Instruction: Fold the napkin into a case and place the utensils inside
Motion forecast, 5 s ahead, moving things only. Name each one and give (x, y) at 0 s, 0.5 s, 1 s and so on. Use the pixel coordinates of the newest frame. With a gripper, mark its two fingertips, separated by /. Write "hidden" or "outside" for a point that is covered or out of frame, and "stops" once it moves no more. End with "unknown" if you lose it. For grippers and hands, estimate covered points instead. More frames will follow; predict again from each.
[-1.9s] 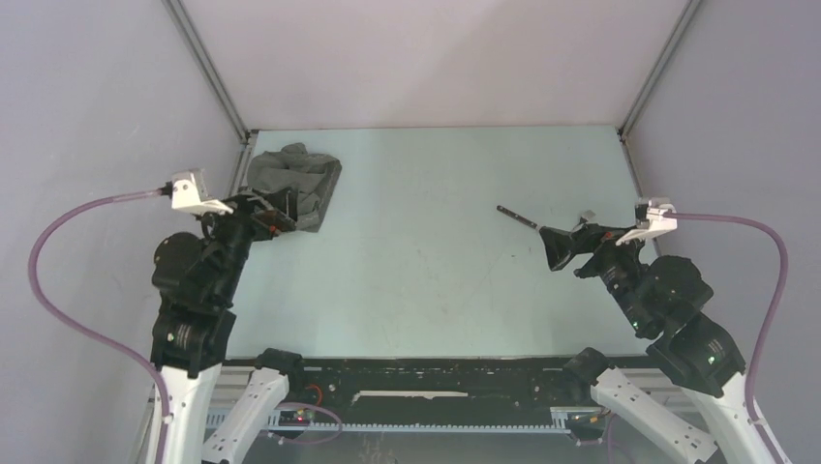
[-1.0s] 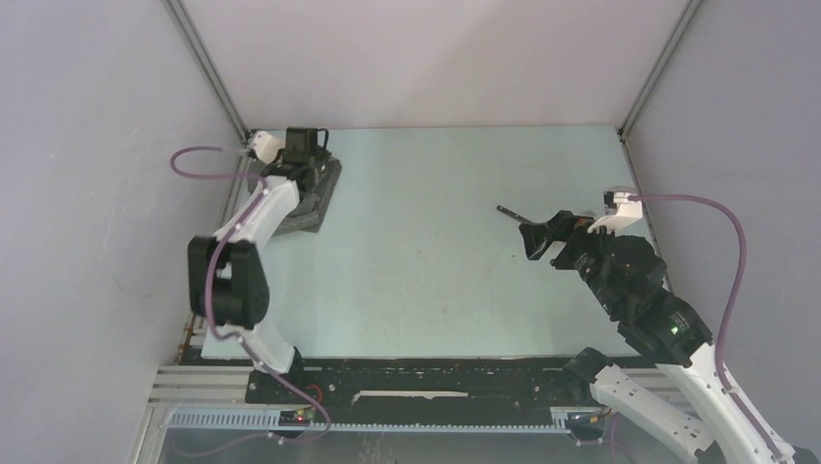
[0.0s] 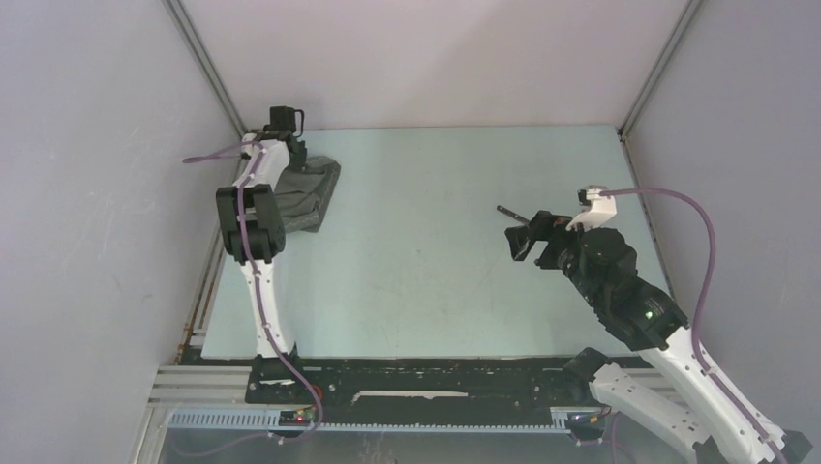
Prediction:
gray cloth napkin: (293, 188) (294, 177) (298, 255) (295, 246) (272, 240) (234, 238) (298, 301) (364, 255) (369, 248) (370, 244) (371, 241)
robot's left gripper: (302, 161)/(302, 161) (262, 124)/(262, 124) (261, 165)/(261, 165) (259, 170)/(259, 170) (242, 170)/(242, 170) (156, 191)/(156, 191) (189, 171)/(189, 171) (270, 160)/(289, 145) (289, 190)/(314, 169) (305, 202)/(318, 181) (299, 180)/(307, 157)
robot's right gripper: (507, 231)/(541, 233) (399, 259)/(427, 240) (295, 278)/(324, 253) (291, 278)/(320, 260) (306, 266)/(332, 251) (324, 279)/(324, 279) (374, 204)/(374, 204) (420, 158)/(442, 153) (439, 206)/(471, 202) (405, 292)/(433, 286) (419, 305)/(448, 300)

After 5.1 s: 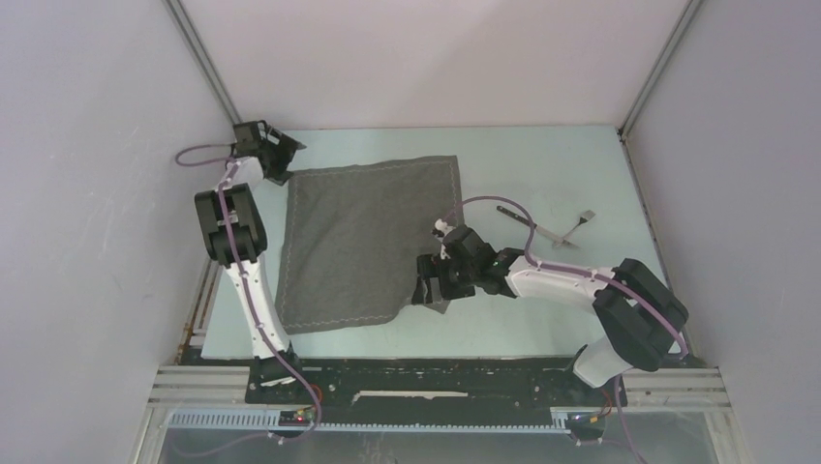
robot's left gripper: (293, 171)/(303, 146) (311, 171)/(327, 146) (312, 211)/(337, 192) (320, 219)/(343, 198) (312, 216)/(334, 194) (304, 210)/(322, 186) (306, 197)/(316, 170) (306, 174)/(315, 147) (298, 171)/(321, 148) (286, 247)/(313, 226) (293, 259)/(321, 240)
robot's right gripper: (414, 301)/(442, 297) (417, 304)/(444, 304) (455, 306)/(486, 306) (412, 294)/(439, 295) (436, 305)/(465, 310) (434, 228)/(463, 232) (414, 192)/(437, 201) (426, 171)/(447, 184) (449, 210)/(479, 216) (463, 303)/(492, 307) (473, 304)/(493, 311)

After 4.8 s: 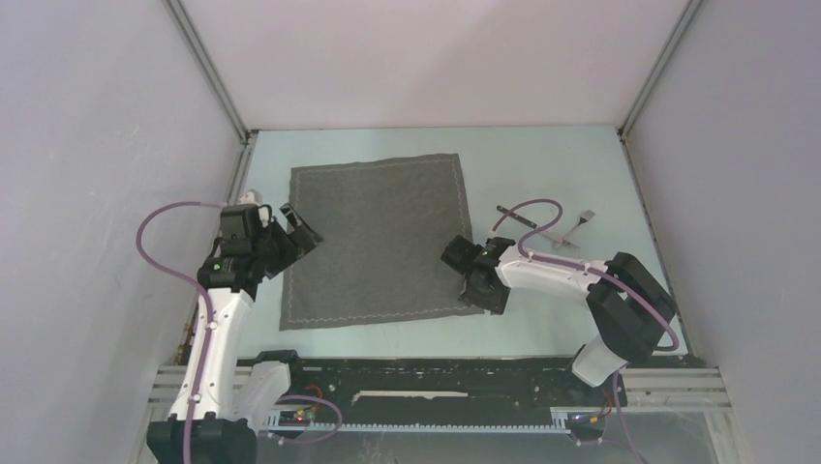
gray cloth napkin: (380, 242) (380, 242) (379, 242) (378, 241) (377, 241) (377, 241) (377, 240) (374, 236) (371, 232) (361, 232) (333, 251)
robot's left gripper: (292, 258)/(319, 238) (296, 260)/(324, 242) (297, 260)/(326, 243) (276, 311)/(300, 283) (277, 343)/(289, 323) (280, 335)/(291, 315) (285, 334)/(293, 317) (284, 324)/(288, 313) (274, 298)/(274, 298) (259, 287)/(259, 287) (130, 248)/(130, 248)
robot's right gripper: (473, 304)/(493, 310) (471, 302)/(490, 311) (472, 304)/(483, 310) (475, 302)/(475, 302) (464, 297)/(464, 297) (465, 296)/(465, 296) (466, 295)/(466, 295) (466, 295)/(466, 295) (462, 276)/(462, 276) (464, 253)/(464, 253) (482, 202)/(482, 202)

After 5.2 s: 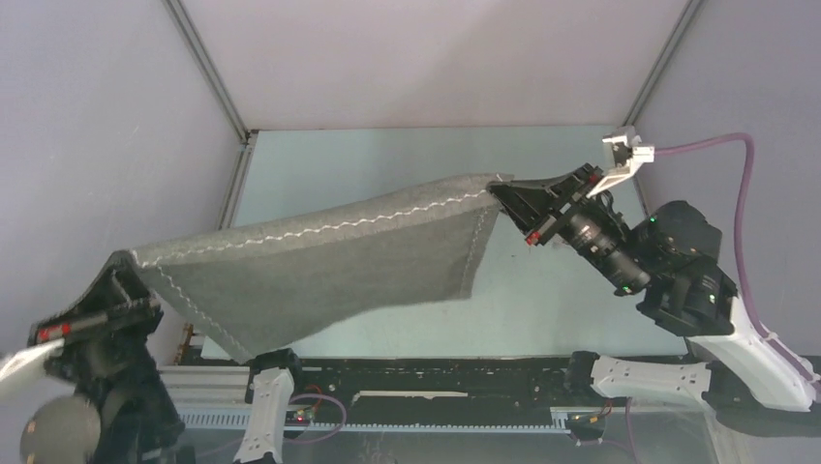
gray cloth napkin: (321, 261) (358, 263) (368, 220) (368, 234) (368, 242) stops
robot's left gripper: (118, 239)/(118, 239) (241, 168)/(241, 168) (277, 152)/(277, 152) (280, 215)/(280, 215) (278, 271)/(278, 271) (276, 274)/(276, 274) (277, 276)/(277, 276) (276, 276)/(276, 276) (277, 276)/(277, 276) (276, 276)/(276, 276) (248, 276)/(264, 263)
robot's right gripper: (485, 182)/(485, 182) (450, 149)/(450, 149) (443, 147)/(443, 147) (452, 202)/(452, 202) (450, 251)/(450, 251) (452, 256)/(452, 256) (452, 258)/(452, 258) (451, 259)/(451, 259) (452, 263)/(452, 263) (452, 267)/(452, 267) (447, 264)/(466, 266)

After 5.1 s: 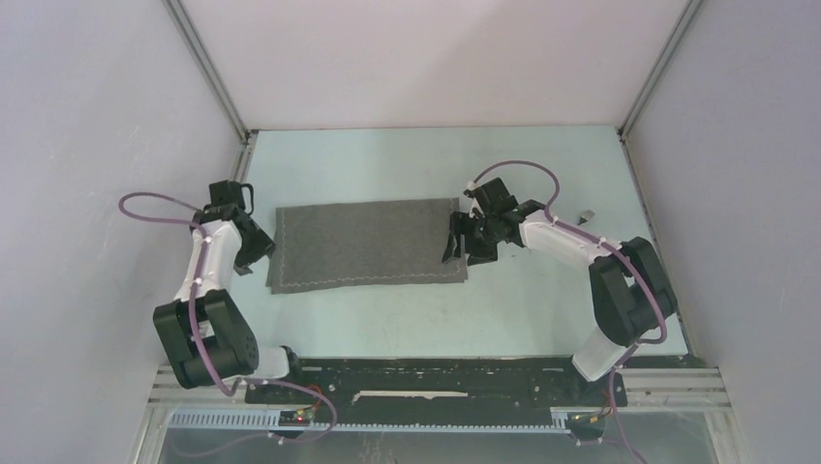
robot's left gripper: (251, 270)/(267, 257) (269, 288)/(283, 277) (268, 293)/(276, 285) (274, 287)/(275, 286) (271, 283)/(271, 283) (269, 280)/(269, 280) (270, 281)/(270, 281) (255, 276)/(269, 262) (283, 278)/(295, 263) (280, 233)/(294, 209) (299, 212)/(304, 186)
robot's right gripper: (444, 261)/(466, 264) (448, 260)/(463, 263) (453, 263)/(467, 267) (451, 262)/(465, 265) (451, 262)/(464, 265) (451, 262)/(465, 265) (449, 263)/(463, 266) (441, 265)/(458, 269) (428, 261)/(446, 269) (418, 229)/(438, 238) (407, 204)/(422, 218)

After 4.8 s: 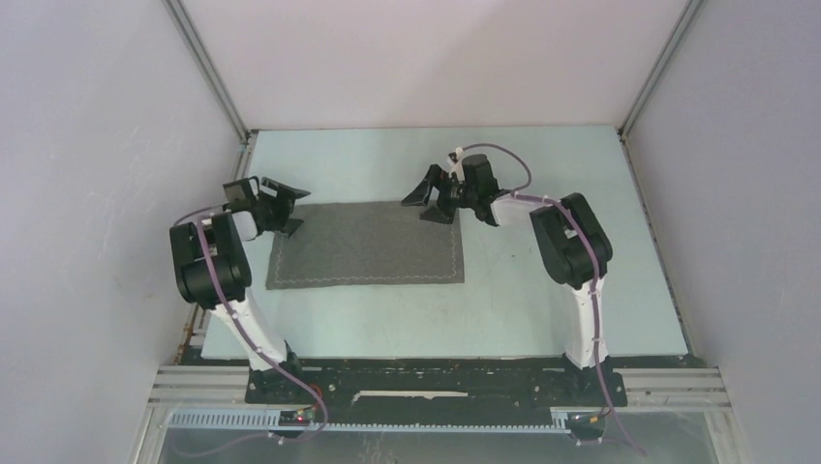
gray cloth napkin: (368, 242) (368, 242) (368, 242) (368, 242) (368, 242) (375, 241) (387, 240) stops
robot's left gripper: (302, 219)/(307, 193) (289, 211)/(290, 184) (306, 186)/(310, 158) (318, 199)/(317, 171) (305, 200)/(302, 173) (292, 200)/(290, 173) (276, 196)/(286, 168) (279, 273)/(302, 251) (284, 287)/(304, 267) (284, 289)/(302, 271) (284, 289)/(296, 277)
robot's right gripper: (404, 202)/(421, 215) (428, 193)/(442, 211) (419, 180)/(433, 197) (360, 201)/(375, 217) (396, 188)/(408, 206) (434, 182)/(443, 201) (444, 184)/(460, 200) (460, 225)/(486, 231) (471, 238)/(496, 244) (467, 249)/(492, 255) (464, 248)/(488, 253)

